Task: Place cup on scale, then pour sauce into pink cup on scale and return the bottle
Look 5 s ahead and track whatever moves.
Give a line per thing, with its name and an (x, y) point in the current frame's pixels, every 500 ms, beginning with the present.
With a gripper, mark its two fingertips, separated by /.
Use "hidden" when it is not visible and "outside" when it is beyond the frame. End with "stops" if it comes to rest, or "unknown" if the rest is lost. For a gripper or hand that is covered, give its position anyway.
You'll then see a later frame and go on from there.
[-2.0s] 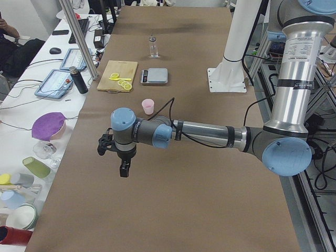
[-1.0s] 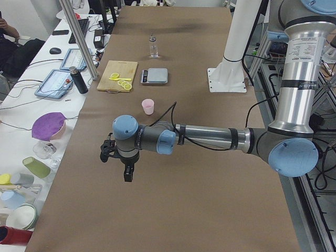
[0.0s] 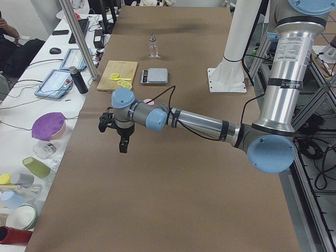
pink plastic cup: (148, 107) (148, 107) (148, 107) (148, 107) (148, 107) (148, 107) (148, 106) (148, 106) (147, 100) (147, 86) (149, 73)
robot's left gripper: (125, 152)/(129, 137) (134, 120)/(135, 107) (144, 110)/(143, 99) (150, 109)/(150, 99) (150, 110)/(150, 100) (148, 110)/(148, 100) (148, 113)/(148, 103) (148, 111)/(148, 108) (146, 104)/(146, 104) (146, 91)/(146, 91) (150, 73)/(150, 73)

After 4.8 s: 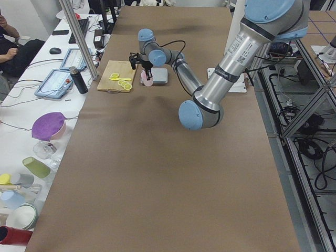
pink plastic cup: (147, 78) (151, 68) (155, 68) (157, 69) (158, 70) (158, 70) (158, 70) hidden hidden hidden hidden
robot's left gripper: (149, 80)/(149, 80) (153, 68)/(153, 68) (158, 69)/(157, 69) (159, 70)/(159, 69) (158, 72)/(155, 65) (151, 82)/(148, 72) (147, 90)/(145, 80) (146, 94)/(145, 84) (145, 97)/(145, 87) stops
robot's right gripper: (159, 5)/(161, 2) (159, 6)/(161, 3) (159, 6)/(161, 3) (158, 5)/(160, 2) (153, 3)/outside (155, 6)/(154, 1) (163, 18)/(161, 13) (168, 32)/(167, 26) (165, 43)/(163, 38) (160, 48)/(158, 42) (157, 51)/(155, 44)

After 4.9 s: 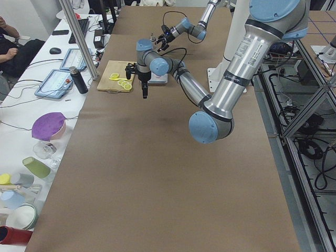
robot's left gripper: (145, 98)/(144, 88) (145, 99)/(144, 89) (144, 99)/(144, 89) (143, 99)/(143, 89) (138, 104)/(139, 93) (133, 113)/(134, 102) (131, 117)/(133, 107) (129, 122)/(131, 111) stops
robot's right gripper: (158, 51)/(156, 44) (154, 51)/(152, 44) (152, 51)/(151, 45) (149, 50)/(147, 45) (147, 48)/(145, 40) (152, 50)/(150, 42) (153, 48)/(152, 41) (153, 48)/(152, 40) (152, 46)/(151, 40) stops

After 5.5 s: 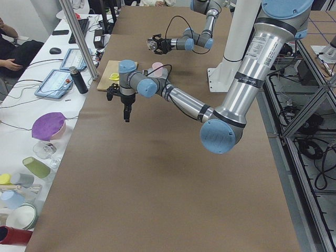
clear glass sauce bottle: (152, 45) (147, 38) (148, 35) (151, 34) (154, 36) (158, 38) (161, 39) stops
robot's right gripper: (149, 48)/(148, 39) (145, 46)/(144, 38) (145, 37)/(145, 31) (148, 36)/(149, 32) (153, 41)/(154, 37) (157, 41)/(158, 37) (159, 42)/(160, 36) (161, 42)/(162, 36) (168, 37)/(168, 30) (170, 28)/(169, 21) (160, 9)/(158, 4)

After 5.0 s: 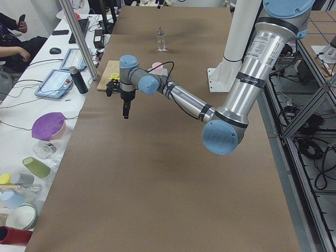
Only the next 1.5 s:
robot's left gripper: (126, 119)/(129, 108) (119, 134)/(122, 122) (108, 156)/(113, 141) (114, 181)/(119, 163)
robot's right gripper: (159, 8)/(157, 3) (157, 6)/(156, 1) (161, 2)/outside outside

